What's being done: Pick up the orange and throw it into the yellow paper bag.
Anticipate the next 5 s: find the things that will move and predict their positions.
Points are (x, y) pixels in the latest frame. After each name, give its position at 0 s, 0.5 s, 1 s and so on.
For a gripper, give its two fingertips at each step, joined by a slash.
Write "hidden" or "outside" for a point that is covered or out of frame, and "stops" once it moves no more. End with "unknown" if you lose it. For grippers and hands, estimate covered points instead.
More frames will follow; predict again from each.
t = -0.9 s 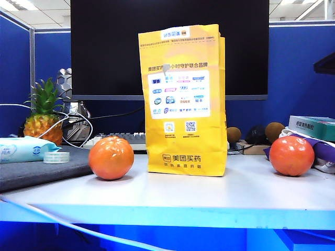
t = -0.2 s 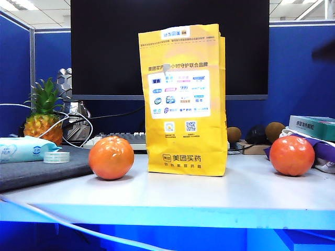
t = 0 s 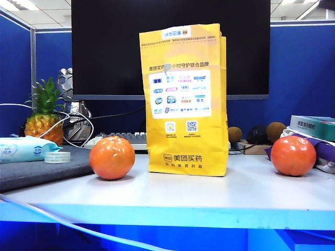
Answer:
red-orange round fruit: (292, 156) (292, 156) (292, 156) (292, 156) (292, 156) (292, 155) (292, 151) (274, 47) hidden (189, 4) hidden
robot's left gripper: outside (25, 3)/outside outside outside (163, 3)/outside (157, 8)/outside (156, 9)/outside outside outside outside outside
robot's right gripper: (324, 10)/outside (321, 33)/outside (282, 60)/(319, 57) (299, 100)/outside (283, 127)/(318, 129) (279, 146)/(312, 148) (281, 152)/(308, 153) (267, 48)/(290, 54) outside outside/(201, 10) outside/(209, 9)

